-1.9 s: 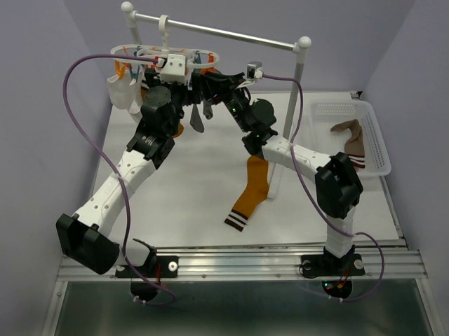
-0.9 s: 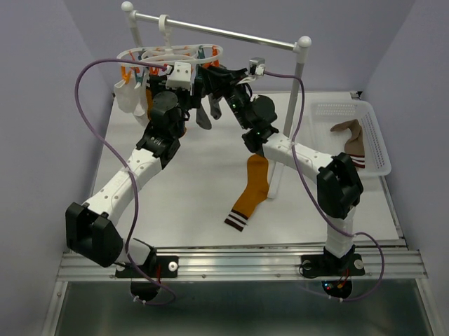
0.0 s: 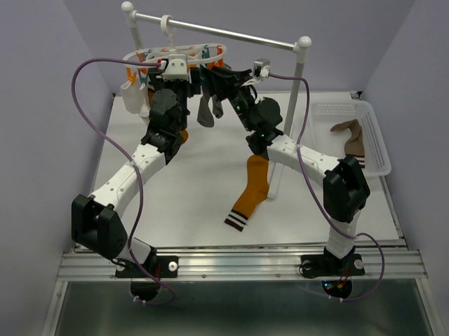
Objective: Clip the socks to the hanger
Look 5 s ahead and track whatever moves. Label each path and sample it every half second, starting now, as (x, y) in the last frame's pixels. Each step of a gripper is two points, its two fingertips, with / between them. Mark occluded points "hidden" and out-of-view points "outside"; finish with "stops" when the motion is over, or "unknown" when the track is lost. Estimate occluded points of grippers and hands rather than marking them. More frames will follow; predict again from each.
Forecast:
white round clip hanger: (175, 55) (175, 55) (173, 55) (173, 55) (171, 55) (166, 55) (163, 55) (169, 45) (168, 45) (162, 49) (160, 50)
orange sock with striped cuff: (165, 112) (167, 110) (166, 110) (166, 109) (166, 111) (166, 113) (165, 112) (186, 109) (175, 111) (163, 102) (154, 114)
gray sock: (205, 99) (208, 102) (209, 103) (209, 106) (214, 102) (214, 100) (212, 101) (213, 66) (211, 77) (213, 88) (207, 96)
gray sock: (218, 91) (219, 90) (218, 94) (219, 91) (219, 90) (210, 90) (211, 90) (199, 62) (197, 69) (202, 80) (198, 86)
white sock: (131, 95) (134, 95) (131, 92) (132, 92) (130, 93) (125, 94) (122, 92) (149, 100) (148, 98) (131, 89) (125, 87)
white sock: (145, 100) (146, 99) (144, 97) (146, 96) (144, 96) (140, 97) (138, 96) (167, 108) (161, 105) (145, 96) (138, 93)
robot's left gripper: (165, 67)/(191, 68) (172, 66)/(195, 68) (173, 61)/(187, 62) (179, 64)/(192, 64) (177, 63)/(189, 62) (177, 64)/(187, 63) (176, 65)/(186, 64) (172, 67)/(189, 67) (171, 72)/(188, 71) (147, 72)/(166, 67) (136, 70)/(155, 64)
robot's right gripper: (202, 69)/(208, 66) (202, 70)/(209, 68) (203, 71)/(209, 69) (207, 73)/(213, 70) (210, 73)/(217, 71) (212, 75)/(219, 72) (213, 81)/(222, 78) (214, 81)/(223, 78) (221, 75)/(232, 72) (224, 73)/(236, 70) (198, 91)/(210, 75)

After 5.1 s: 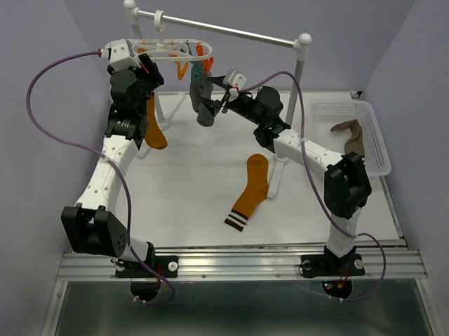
white round clip hanger: (159, 50) (159, 50) (159, 50) (159, 49) (163, 49) (173, 51) (180, 54) stops
orange sock with striped cuff: (152, 117) (154, 114) (158, 109) (162, 107) (165, 108) (178, 111) (190, 117) (186, 120) (183, 116) (185, 113) (185, 112)
gray sock: (205, 98) (207, 96) (208, 95) (209, 95) (211, 95) (219, 99) (226, 101) stops
gray sock: (196, 87) (199, 87) (199, 86) (199, 87) (203, 87) (214, 91) (219, 94) stops
white sock: (125, 87) (125, 87) (125, 87) (125, 87) (128, 86) (137, 88) (144, 91) (144, 90) (146, 89) (149, 88) (151, 89)
white sock: (137, 93) (137, 93) (138, 93) (138, 93) (143, 92) (156, 95) (164, 101) (159, 97) (160, 95) stops
robot's left gripper: (135, 70)/(154, 64) (136, 67)/(154, 62) (139, 66)/(157, 62) (141, 65)/(159, 62) (149, 63)/(167, 61) (169, 65)/(190, 69) (188, 73)/(211, 86) (183, 81)/(209, 95) (188, 80)/(214, 96) (206, 82)/(227, 99) (199, 78)/(220, 92)
robot's right gripper: (197, 94)/(208, 77) (199, 73)/(209, 54) (198, 66)/(203, 54) (199, 55)/(201, 49) (201, 61)/(202, 57) (215, 61)/(216, 57) (221, 62)/(222, 59) (223, 63)/(224, 60) (224, 64)/(225, 61) stops

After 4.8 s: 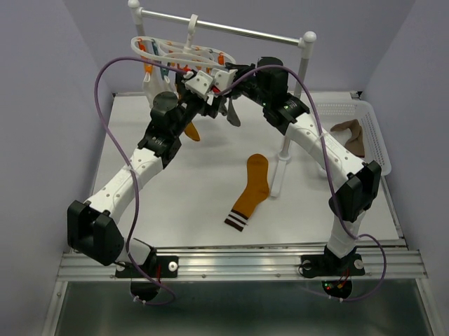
gray sock: (223, 92) (218, 97) (217, 99) (217, 99) (216, 99) (216, 99) (215, 99) (215, 99) (212, 99) (215, 98) (219, 95)
robot's left gripper: (200, 77)/(222, 92) (196, 83)/(217, 97) (199, 78)/(217, 90) (199, 68)/(217, 79) (201, 63)/(217, 73) (203, 64)/(216, 72) (204, 64)/(213, 70) (202, 63)/(210, 67) (203, 66)/(211, 70) (205, 64)/(213, 68) (206, 65)/(214, 66)

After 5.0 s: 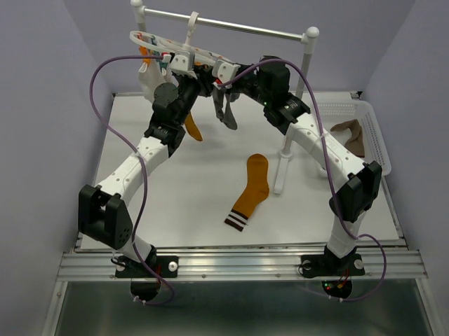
white round clip hanger: (182, 50) (182, 51) (189, 50) stops
orange sock with striped cuff: (251, 193) (251, 193) (251, 193) (251, 193) (251, 193) (251, 193) (251, 193) (251, 193) (251, 193) (248, 189) (245, 184)
gray sock: (219, 95) (217, 95) (239, 85) (237, 88) stops
white sock: (159, 88) (159, 92) (161, 90) (160, 93) (162, 93) (165, 93) (167, 93) (167, 93) (167, 93) (169, 93) (173, 94)
robot's left gripper: (206, 65)/(214, 66) (205, 67)/(212, 67) (204, 68)/(210, 68) (203, 68)/(210, 68) (202, 68)/(209, 67) (199, 69)/(206, 69) (199, 70)/(205, 69) (199, 70)/(206, 70) (199, 70)/(206, 70) (197, 70)/(204, 69) (195, 69)/(202, 69)
robot's right gripper: (221, 67)/(223, 64) (220, 69)/(223, 62) (222, 77)/(232, 56) (229, 115)/(235, 85) (233, 163)/(236, 137) (241, 223)/(244, 200) (243, 228)/(247, 209) (241, 230)/(244, 213) (236, 229)/(239, 211) (226, 216)/(227, 207) (224, 207)/(224, 206)

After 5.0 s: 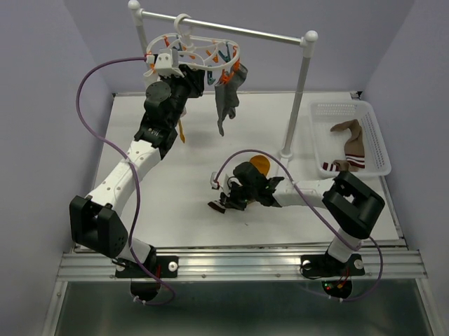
white drying rack: (223, 97) (223, 97) (223, 97) (223, 97) (223, 95) (223, 93) (223, 91) (222, 89) stops
orange sock with striped cuff: (245, 184) (239, 169) (210, 132) (217, 119) (217, 119) (214, 121) (212, 121) (213, 117) (211, 116) (210, 114) (211, 112)
gray sock: (223, 102) (224, 102) (225, 98) (226, 90) stops
robot's left gripper: (195, 69)/(202, 69) (196, 69)/(203, 68) (197, 68)/(204, 67) (197, 68)/(204, 67) (197, 67)/(204, 66) (197, 66)/(204, 64) (198, 64)/(204, 62) stops
robot's right gripper: (224, 207)/(224, 206) (221, 157)/(222, 157) (213, 113)/(213, 112) (214, 105)/(214, 105) (211, 103)/(211, 102) (216, 96)/(216, 96) (214, 100)/(214, 100) (213, 99)/(213, 99) (212, 96)/(212, 96) (211, 95)/(211, 95) (212, 93)/(212, 93)

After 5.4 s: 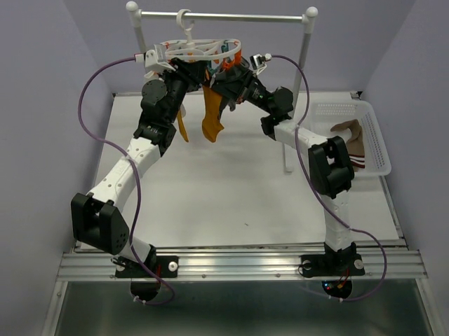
orange sock with striped cuff: (212, 110) (213, 106) (213, 105) (214, 107) (215, 106) (216, 104) (217, 103) (217, 103) (217, 104) (213, 112) (209, 120)
white sock: (154, 85) (155, 85) (156, 85) (156, 85) (156, 85) (156, 85) (156, 85) (155, 85) (155, 85) (155, 80) (155, 76)
white sock: (173, 94) (175, 92) (174, 91) (173, 90) (173, 90) (173, 90) (172, 90) (172, 90) (172, 90) (170, 86) (168, 83)
robot's left gripper: (200, 62)/(205, 60) (201, 63)/(207, 61) (202, 61)/(208, 60) (202, 59)/(208, 57) (202, 59)/(208, 57) (203, 62)/(209, 60) (202, 62)/(208, 60) (201, 61)/(207, 60) (201, 61)/(207, 60) (198, 63)/(213, 60) (195, 69)/(215, 66)
robot's right gripper: (213, 85)/(212, 85) (213, 81)/(213, 82) (213, 81)/(213, 82) (215, 84)/(214, 84) (215, 81)/(214, 82) (214, 81)/(214, 82) (215, 79)/(214, 79) (215, 79)/(215, 79) (215, 79)/(215, 80) (216, 79)/(215, 80) (219, 96)/(212, 108)

